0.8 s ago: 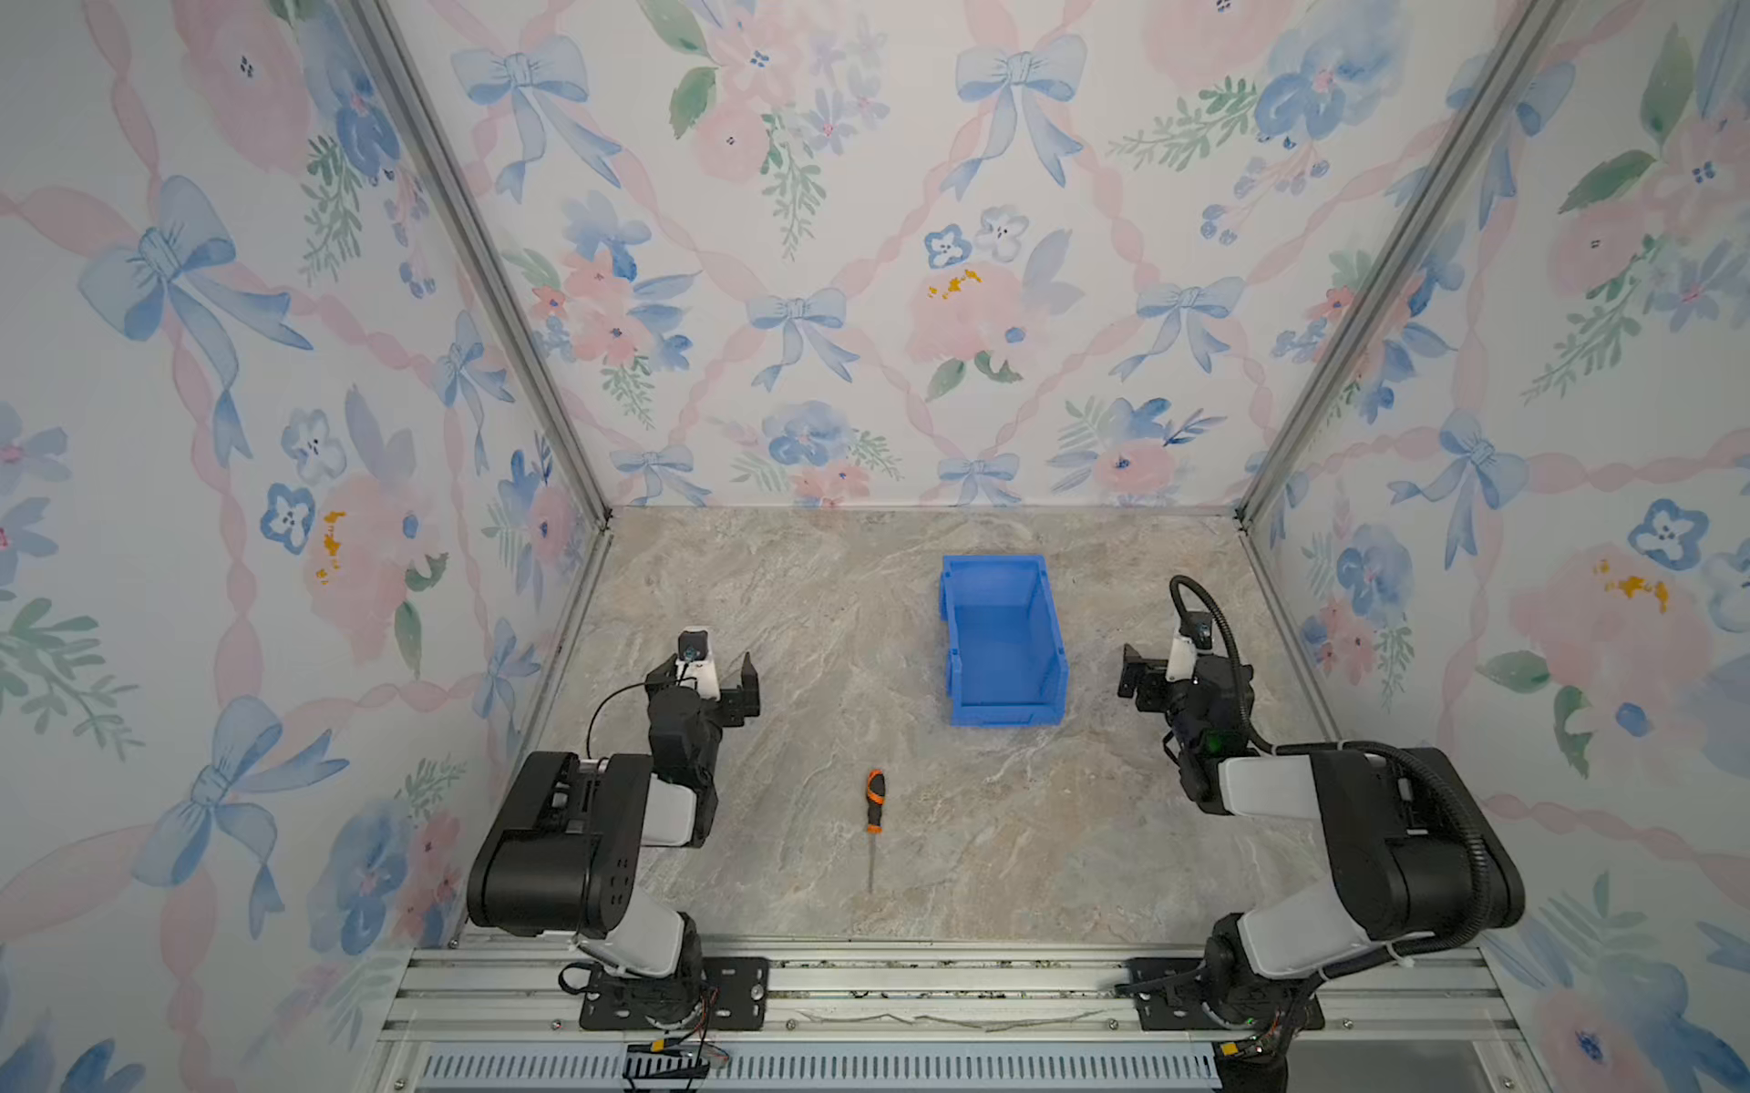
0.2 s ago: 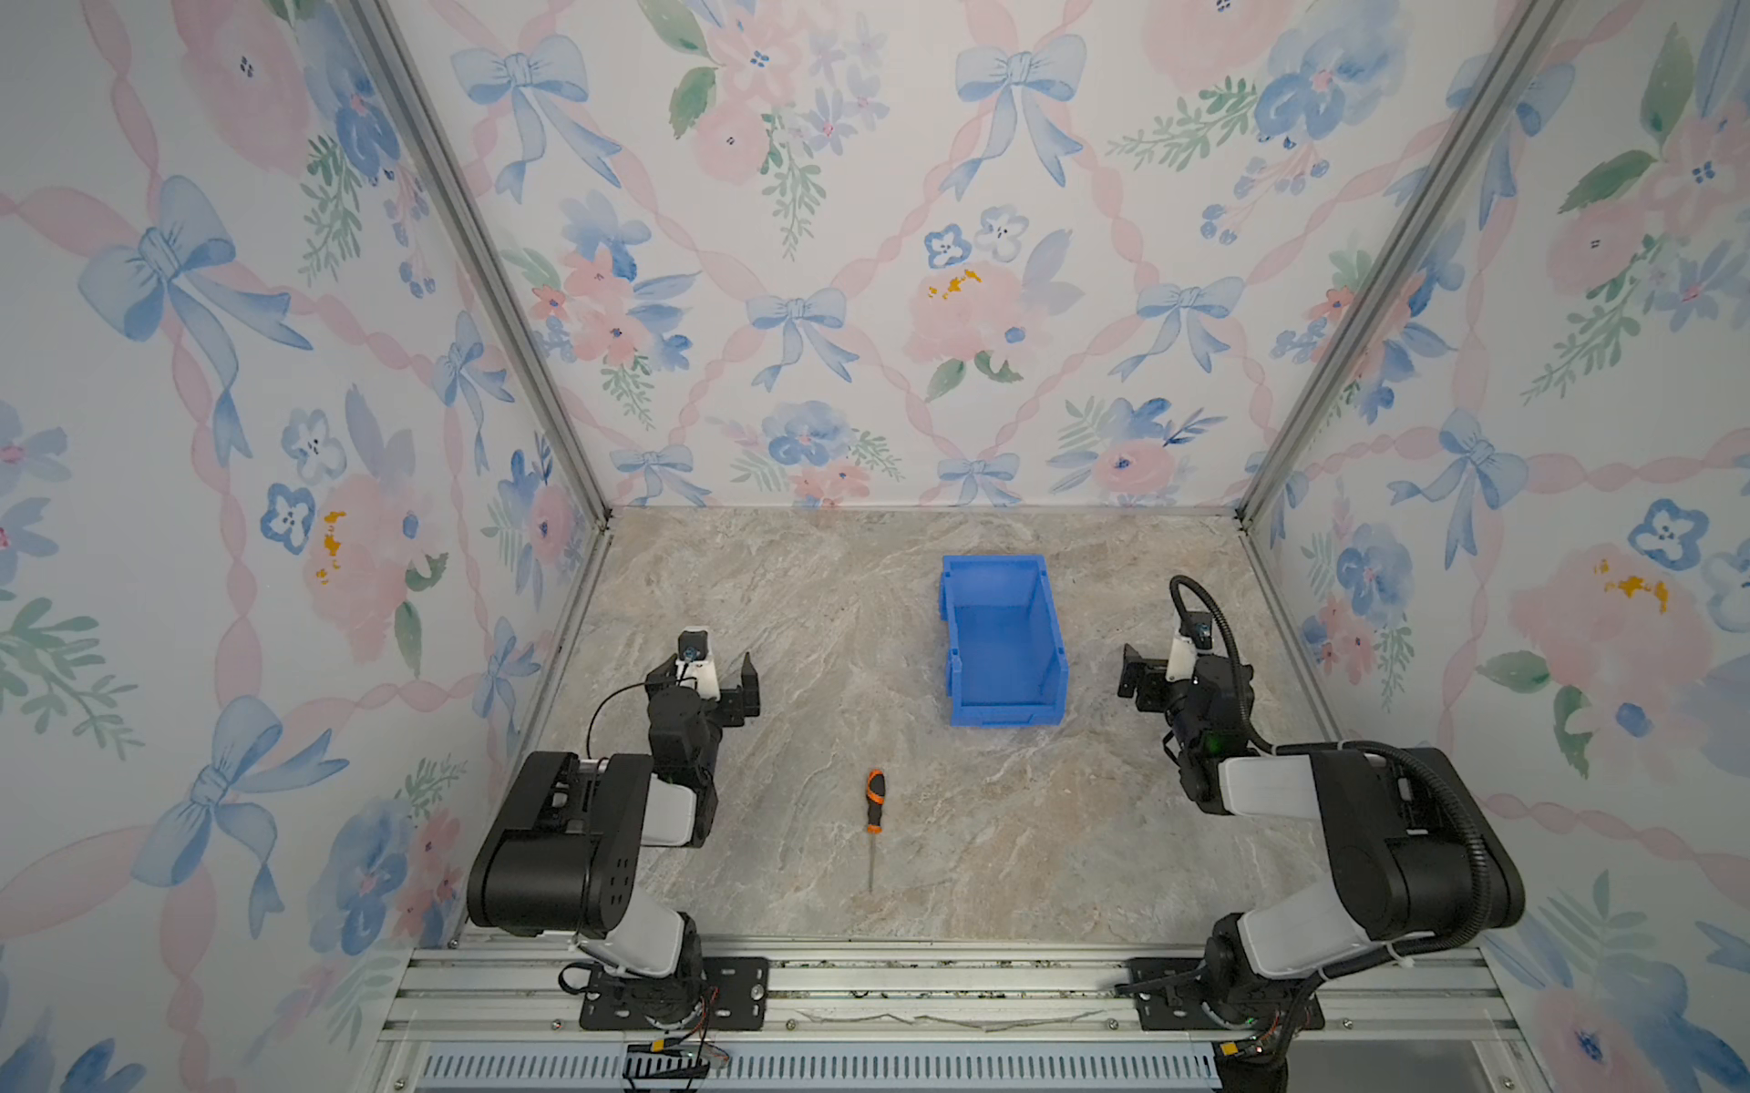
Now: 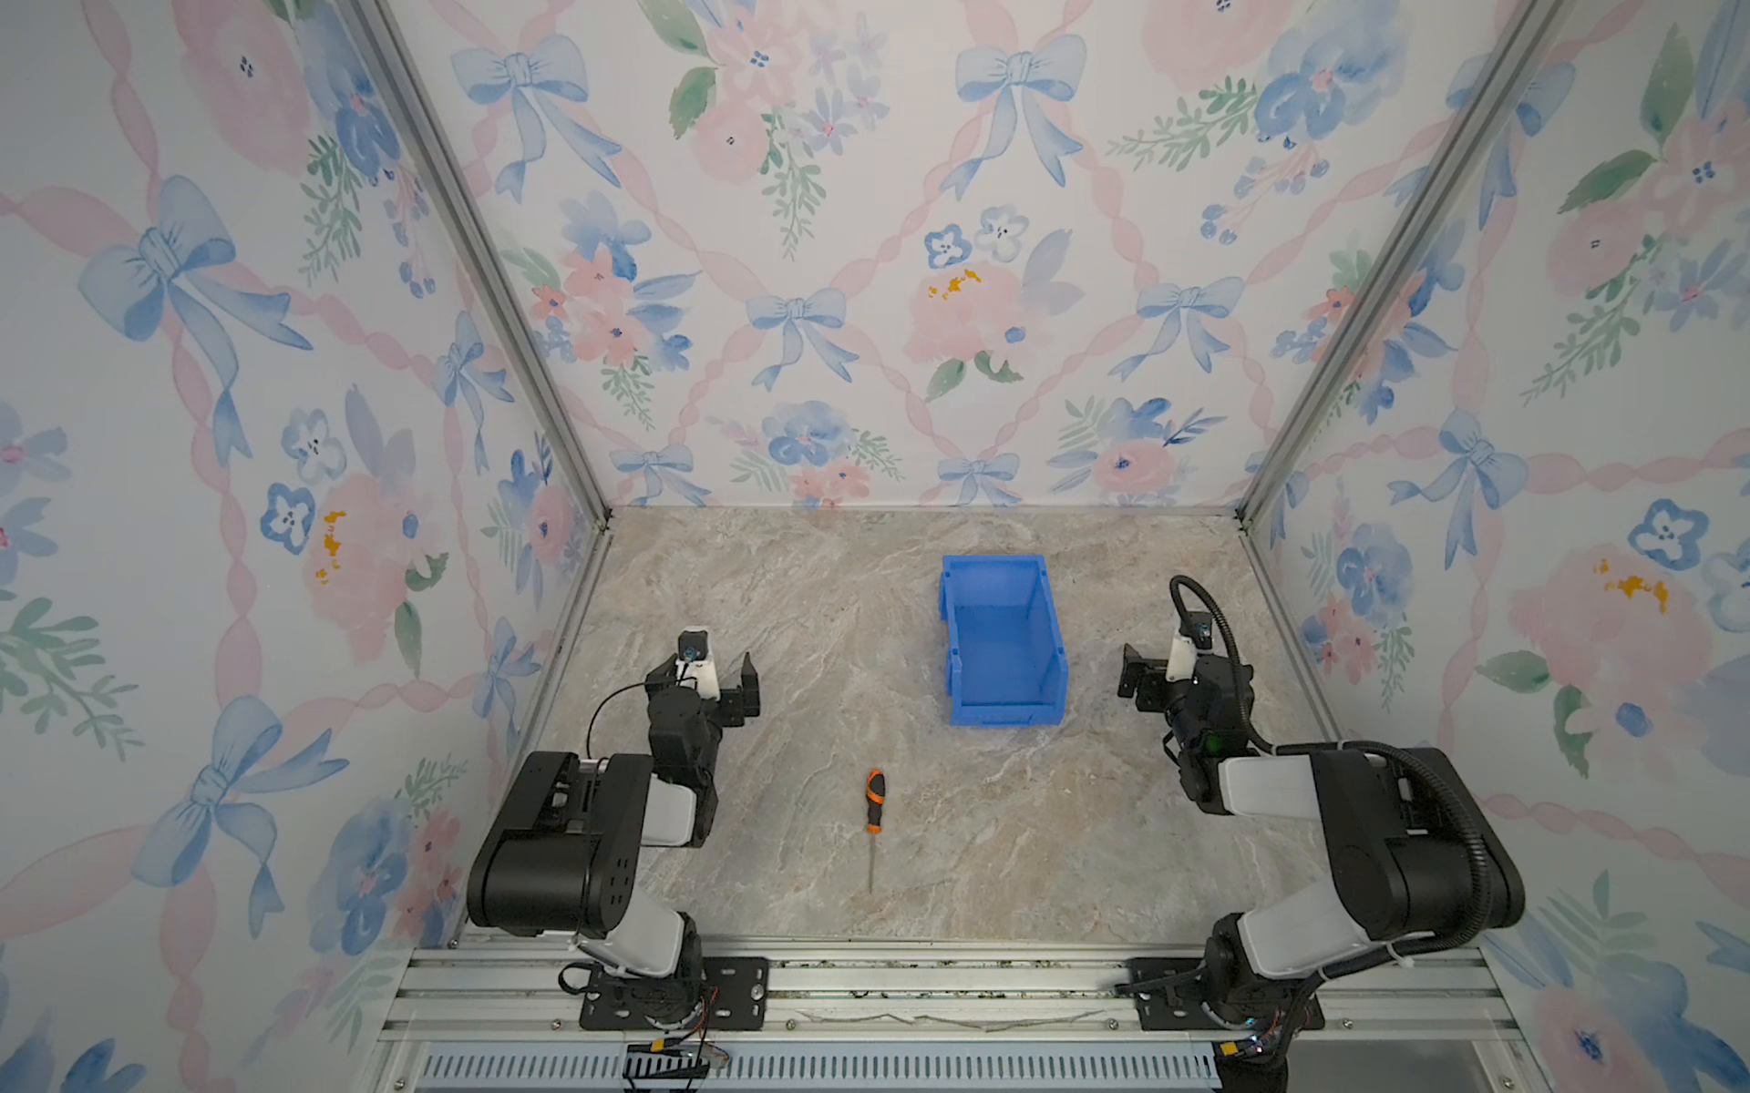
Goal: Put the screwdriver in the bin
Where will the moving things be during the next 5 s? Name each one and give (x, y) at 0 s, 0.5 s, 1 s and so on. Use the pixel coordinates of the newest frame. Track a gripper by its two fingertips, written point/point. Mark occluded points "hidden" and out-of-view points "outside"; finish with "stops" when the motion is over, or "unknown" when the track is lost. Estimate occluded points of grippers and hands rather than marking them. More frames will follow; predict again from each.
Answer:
orange and black screwdriver: (875, 820) (875, 820) (875, 820) (875, 820) (875, 820) (875, 820) (875, 820) (875, 820) (907, 801) (973, 729) (1005, 660)
left gripper: (678, 656)/(747, 656) (694, 651)/(760, 651) (710, 645)/(774, 645) (730, 656)/(793, 656) (785, 713)/(845, 713) (829, 760)/(890, 762) (855, 791)/(906, 793) (864, 803)/(891, 803) (898, 783)/(923, 785) (964, 708)/(987, 710) (995, 641)/(1017, 644)
right gripper: (1127, 648)/(1195, 648) (1116, 644)/(1183, 644) (1106, 641)/(1172, 641) (1099, 656)/(1165, 656) (1099, 710)/(1165, 710) (1095, 724)/(1161, 722) (1090, 728)/(1156, 726) (1088, 730)/(1154, 727) (1101, 724)/(1167, 721) (1115, 718)/(1180, 717) (1122, 713)/(1187, 713)

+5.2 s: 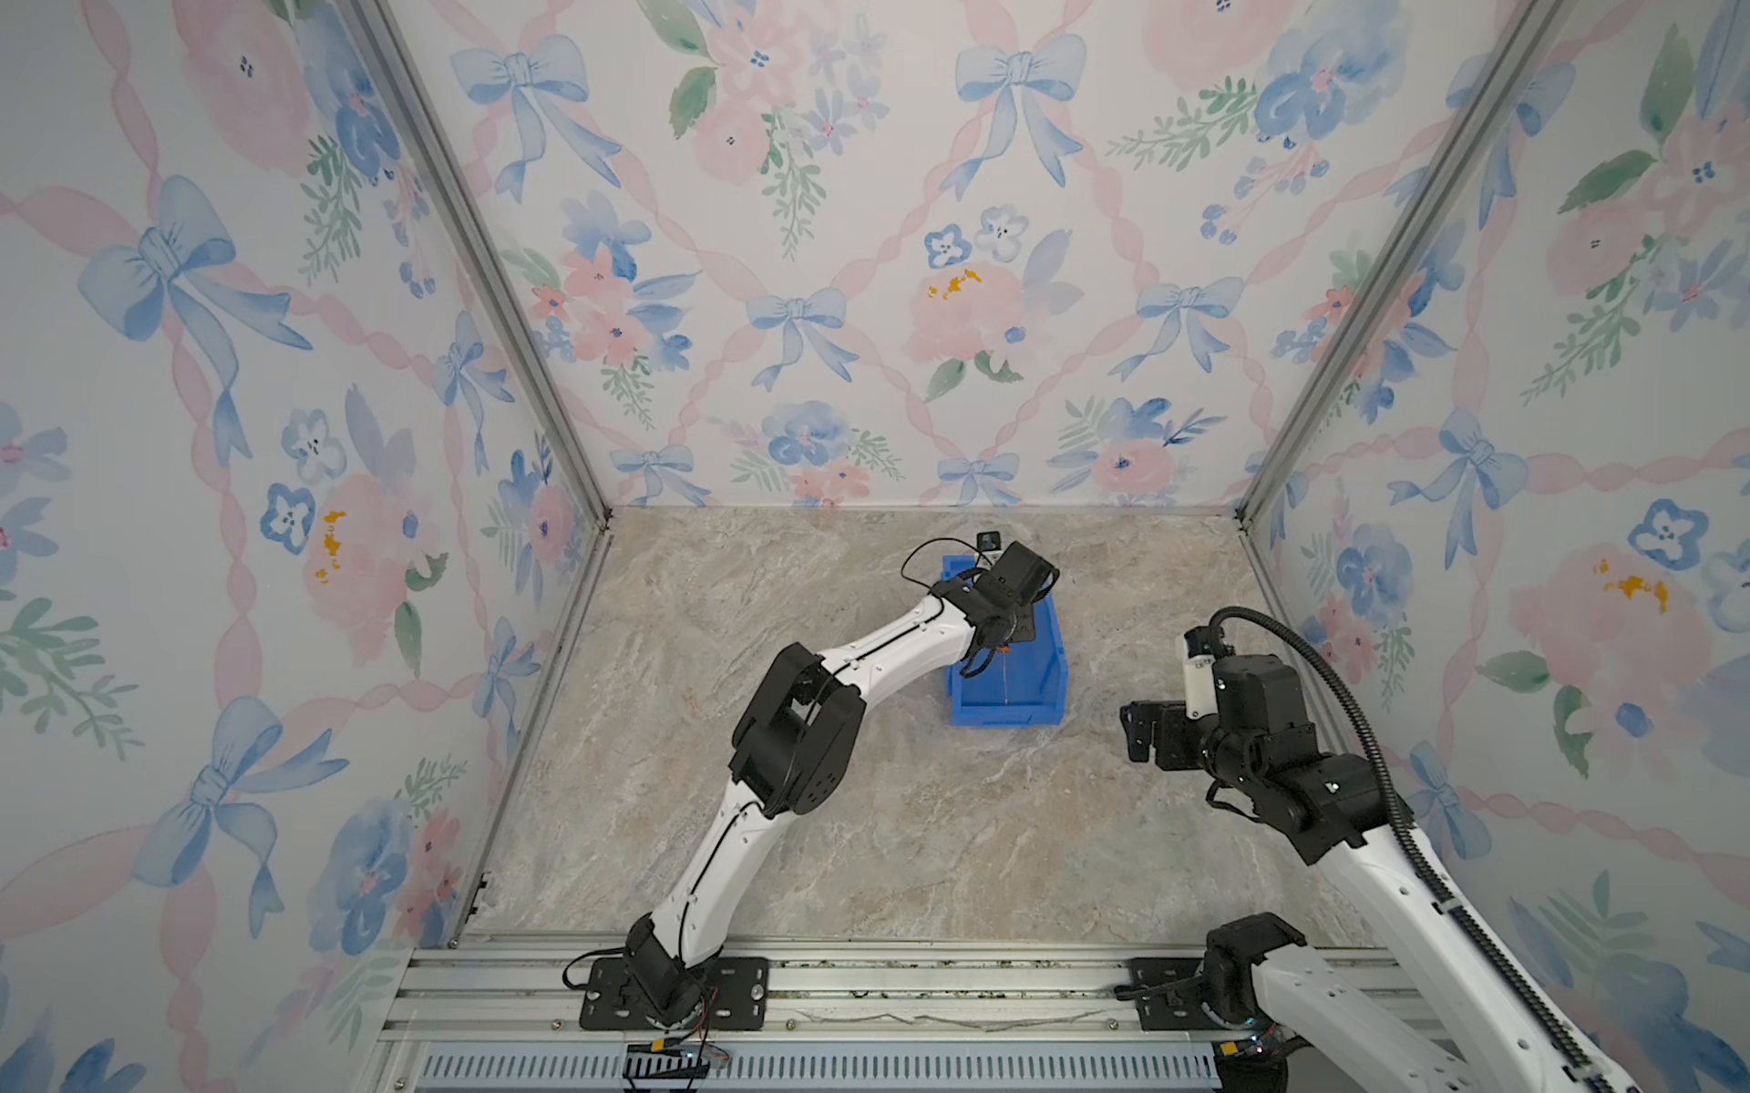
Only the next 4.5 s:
left gripper: (998, 620)/(1020, 623) (998, 631)/(1023, 634) (993, 628)/(1036, 637) (1002, 616)/(1051, 627) (933, 646)/(984, 652) (770, 679)/(824, 680) (712, 678)/(773, 678) (678, 671)/(747, 671) (681, 661)/(749, 661) (678, 656)/(747, 656)
right gripper: (1124, 710)/(1189, 710) (1121, 710)/(1187, 710) (1129, 710)/(1195, 710) (1134, 710)/(1200, 710) (1147, 701)/(1212, 706) (1144, 718)/(1207, 719) (1134, 703)/(1197, 703) (1127, 676)/(1190, 676) (1131, 656)/(1197, 656) (1121, 659)/(1189, 659)

